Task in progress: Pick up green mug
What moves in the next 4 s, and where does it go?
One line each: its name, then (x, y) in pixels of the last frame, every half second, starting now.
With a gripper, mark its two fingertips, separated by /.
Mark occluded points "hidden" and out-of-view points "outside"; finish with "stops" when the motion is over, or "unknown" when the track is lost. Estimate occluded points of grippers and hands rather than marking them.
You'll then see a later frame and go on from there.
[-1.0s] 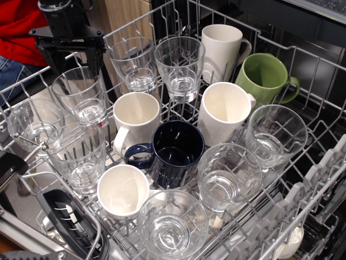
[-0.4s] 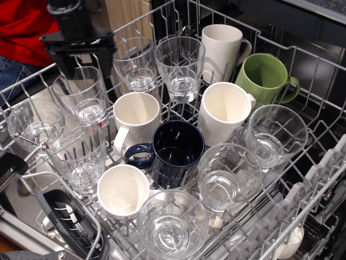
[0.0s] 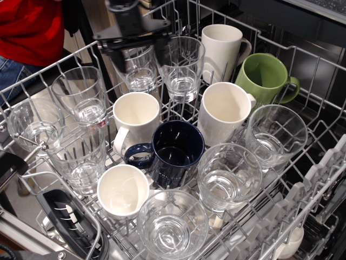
green mug: (264, 83) (264, 83) (264, 83) (264, 83) (264, 83) (264, 83) (263, 82) (260, 80) (257, 77)
black robot gripper: (123, 73)/(162, 66) (166, 59)/(201, 50) (202, 61)/(234, 52) (215, 71)/(245, 61) (226, 81)/(256, 72) (230, 87)/(257, 79) (231, 90)/(254, 83) (230, 87)/(247, 80) (228, 83)/(239, 78)

